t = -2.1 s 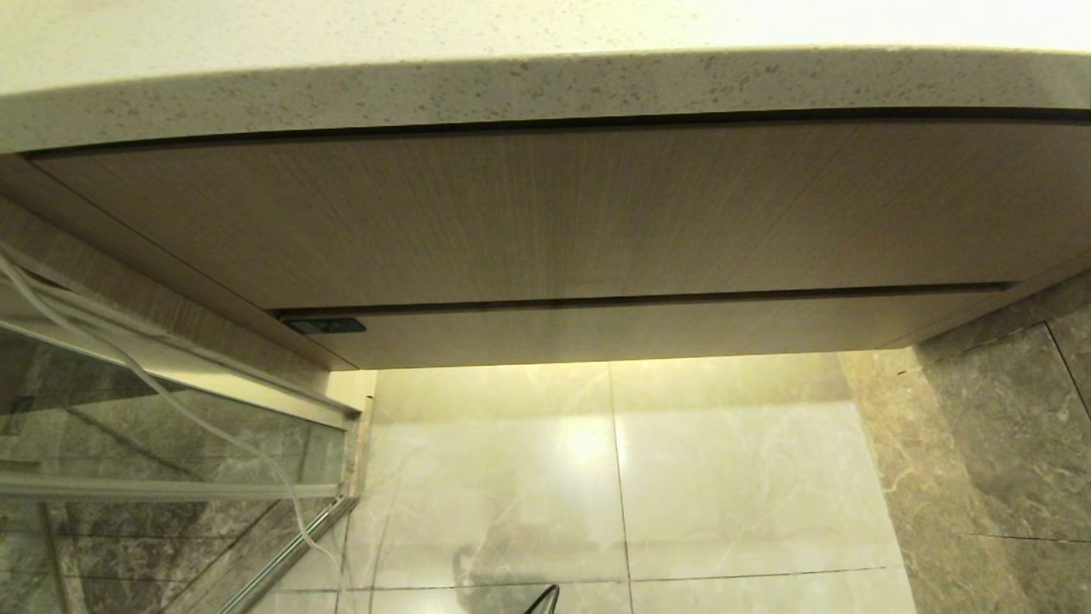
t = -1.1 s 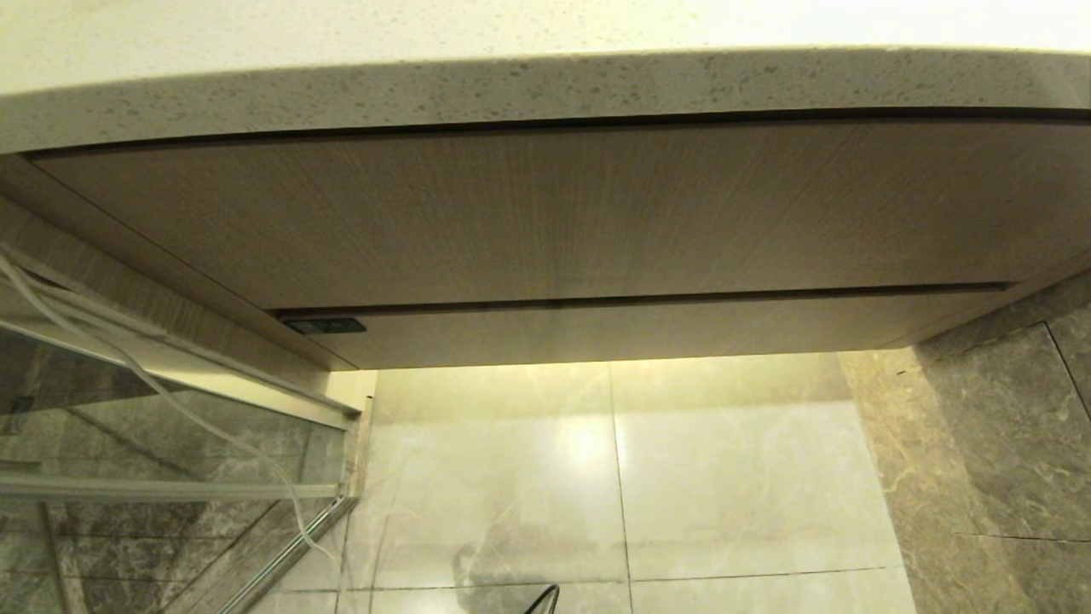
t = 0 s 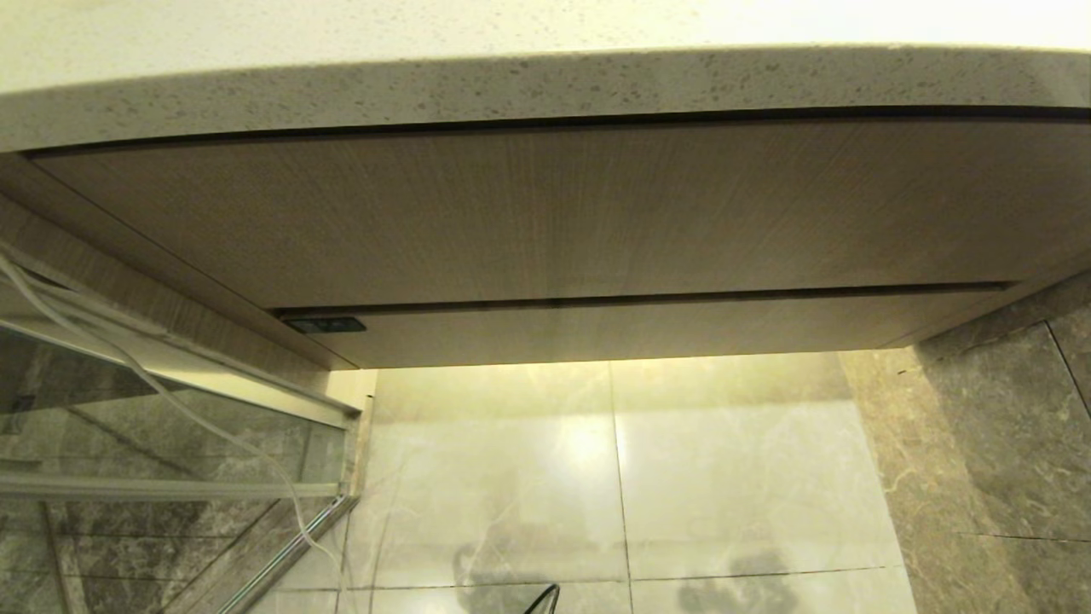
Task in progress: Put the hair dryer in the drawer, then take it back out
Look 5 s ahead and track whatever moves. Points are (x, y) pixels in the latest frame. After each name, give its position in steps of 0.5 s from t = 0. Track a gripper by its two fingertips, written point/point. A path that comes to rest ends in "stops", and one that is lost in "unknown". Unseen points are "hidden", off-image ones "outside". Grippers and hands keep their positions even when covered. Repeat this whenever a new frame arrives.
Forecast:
robot's right gripper: outside (1050, 551)/(1048, 546) (855, 456)/(853, 452) (760, 476)/(740, 423) (702, 447)/(684, 371) (690, 432)/(677, 352) (684, 408)/(678, 328) (683, 393)/(681, 314) (677, 380)/(680, 303) (676, 374)/(681, 299) (671, 368)/(679, 295)

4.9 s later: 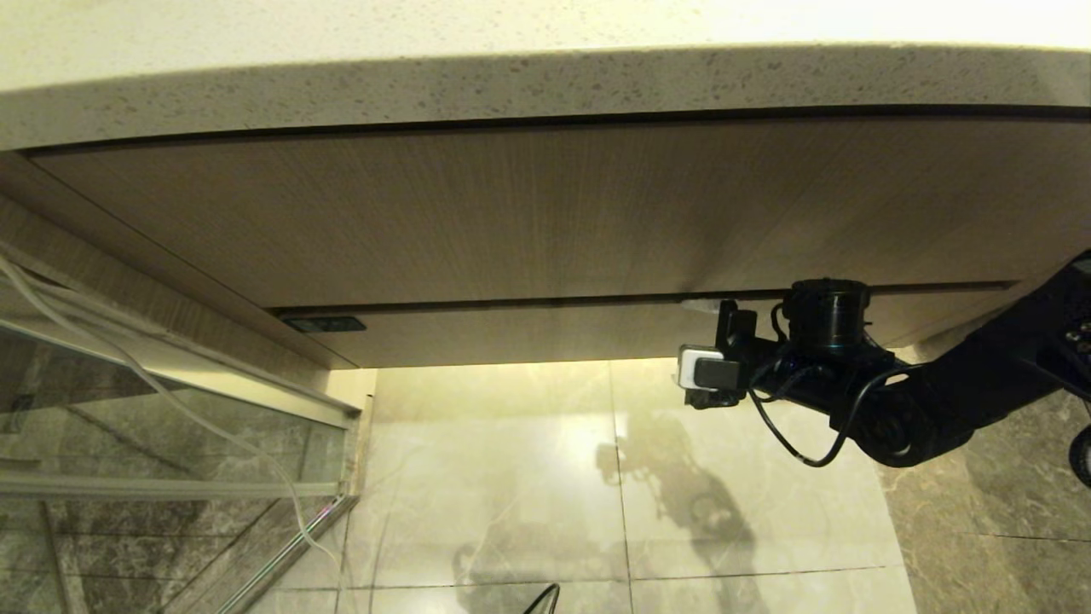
light wooden drawer: (634, 324) (634, 324) (634, 324) (634, 324) (634, 324) (634, 333) (634, 342) (634, 350) (634, 356) (635, 374) (637, 397)
robot's right gripper: (672, 370)/(679, 296) (668, 363)/(679, 291) (663, 359)/(675, 290) (656, 352)/(670, 285) (657, 360)/(668, 294) (662, 384)/(667, 317) (667, 401)/(669, 332) (675, 413)/(672, 341) (702, 439)/(687, 360) (734, 456)/(709, 365) (806, 502)/(770, 390)

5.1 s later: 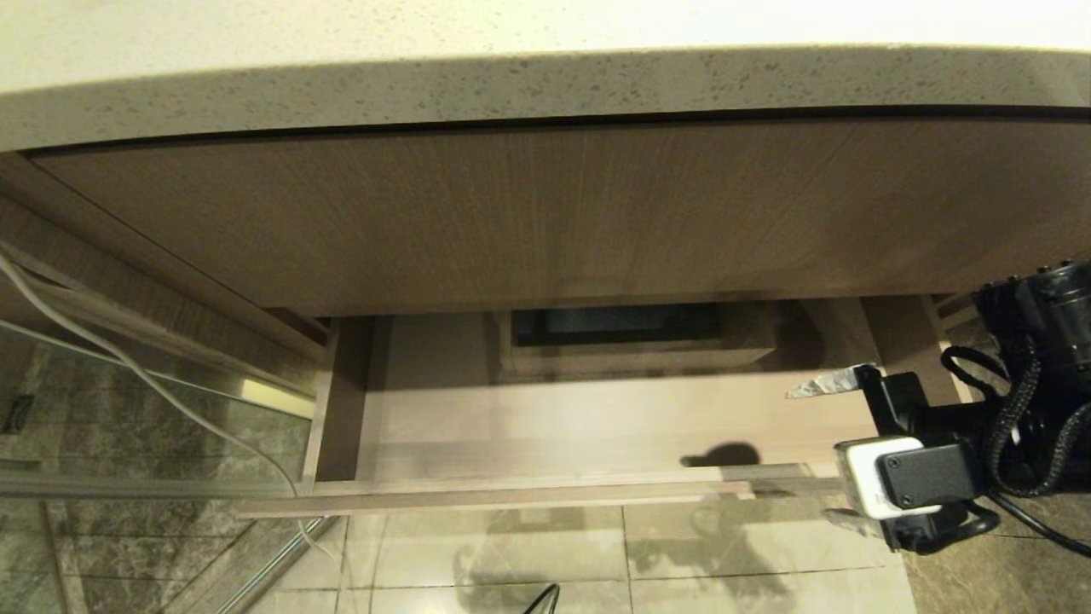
light wooden drawer: (638, 403) (643, 437) (648, 460) stops
robot's right gripper: (826, 513)/(788, 395) (876, 506)/(855, 438) (941, 473)/(940, 469) outside outside stops

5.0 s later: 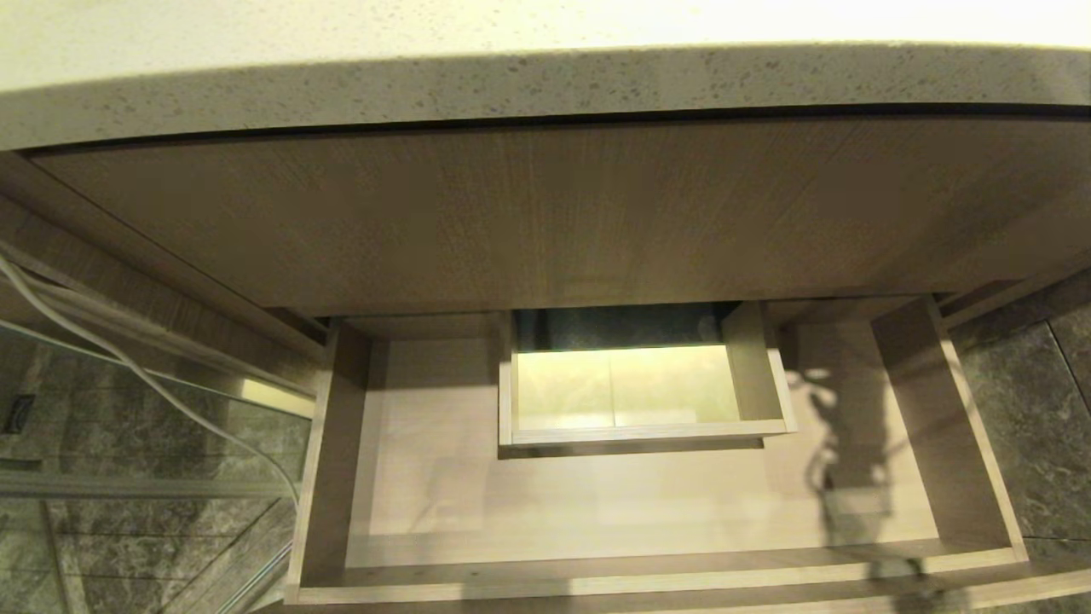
light wooden drawer: (648, 460) (648, 460) (648, 460) (616, 497) stops

